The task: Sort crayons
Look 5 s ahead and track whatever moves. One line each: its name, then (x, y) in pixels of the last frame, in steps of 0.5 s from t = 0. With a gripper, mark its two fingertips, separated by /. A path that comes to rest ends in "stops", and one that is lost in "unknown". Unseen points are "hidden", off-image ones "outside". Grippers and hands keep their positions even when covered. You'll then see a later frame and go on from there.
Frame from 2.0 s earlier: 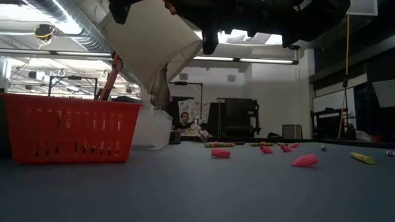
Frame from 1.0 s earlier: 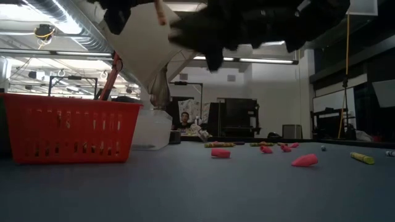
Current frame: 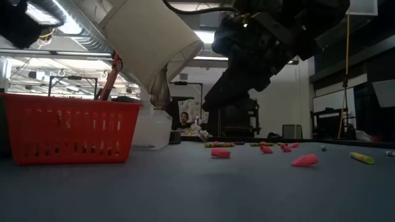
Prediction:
brown crayon: (275, 144) (275, 144) (275, 144) (275, 144) (275, 144) (277, 144) (278, 142) (274, 139) (271, 135) (249, 110) (192, 44)
robot's right gripper: (206, 102)/(204, 110) (229, 118)/(226, 123) (244, 117)/(243, 116) (259, 126)/(262, 126) (275, 140)/(280, 138) (278, 148)/(283, 146) (281, 148)/(282, 148) (279, 146)/(279, 146) (266, 134)/(266, 134) (247, 119)/(247, 120) (189, 32)/(189, 34)

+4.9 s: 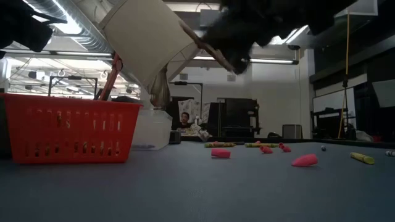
brown crayon: (207, 47) (133, 34) hidden hidden hidden hidden hidden hidden hidden hidden hidden
robot's left gripper: outside outside outside outside (10, 73)/(13, 66) (91, 27)/(90, 18) outside (147, 31)/(146, 22) (151, 39)/(150, 30) stops
robot's right gripper: (201, 50)/(201, 51) (130, 26)/(130, 28) (88, 31)/(88, 33) (91, 41)/(95, 48) (105, 40)/(112, 57) (254, 52)/(244, 65) (388, 81)/(363, 85) outside outside outside outside

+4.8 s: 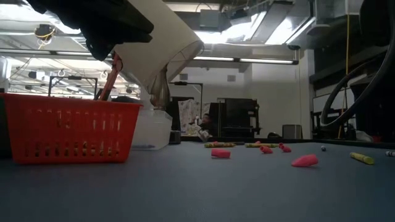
dark purple crayon: hidden hidden (385, 145) (376, 121) hidden hidden hidden (195, 3) (193, 3) (139, 30) (72, 64)
robot's left gripper: (153, 38)/(152, 30) (153, 39)/(152, 30) (153, 38)/(152, 30) (153, 39)/(152, 30) (177, 9)/(176, 1) outside outside outside outside outside (74, 57)/(74, 57)
robot's right gripper: outside outside outside (367, 117)/(364, 117) outside outside outside outside outside (227, 40)/(222, 46) (262, 71)/(254, 76)

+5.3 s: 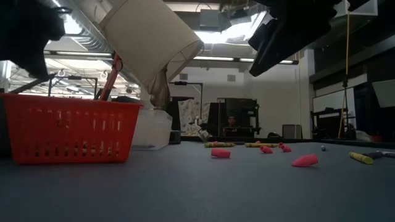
yellow-green crayon: (361, 158) (361, 158) (361, 158) (362, 158) (362, 158) (364, 158) (350, 156) (290, 117) (199, 25) hidden hidden
robot's left gripper: (46, 81)/(46, 80) (48, 87)/(48, 87) (47, 89)/(49, 89) (47, 89)/(51, 89) (48, 89)/(52, 89) (71, 82)/(75, 81) (111, 66)/(113, 63) (140, 64)/(140, 61) (149, 58)/(148, 53) outside outside
robot's right gripper: (261, 70)/(253, 75) (304, 111)/(295, 109) (366, 144)/(350, 142) (370, 151)/(351, 149) (375, 169)/(355, 165) (370, 169)/(354, 166) (356, 168)/(352, 167) (284, 138)/(282, 138) outside outside outside

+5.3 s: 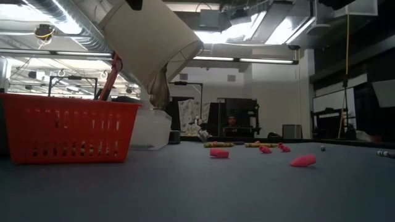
robot's right gripper: outside outside outside outside (218, 45)/(208, 58) (265, 96)/(251, 106) (325, 102)/(306, 114) outside outside outside outside

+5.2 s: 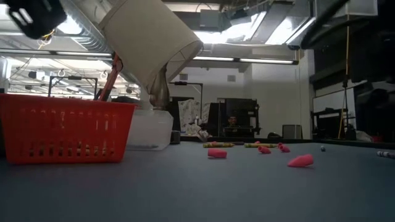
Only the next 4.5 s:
yellow crayon: hidden (305, 66) (244, 26) (212, 10) (205, 1) hidden hidden hidden hidden (187, 2)
robot's left gripper: outside (115, 10)/outside (137, 3)/outside outside outside outside outside outside outside (189, 2)/(189, 1)
robot's right gripper: outside (364, 124)/(361, 125) (229, 1)/(228, 4) outside outside outside outside outside outside outside

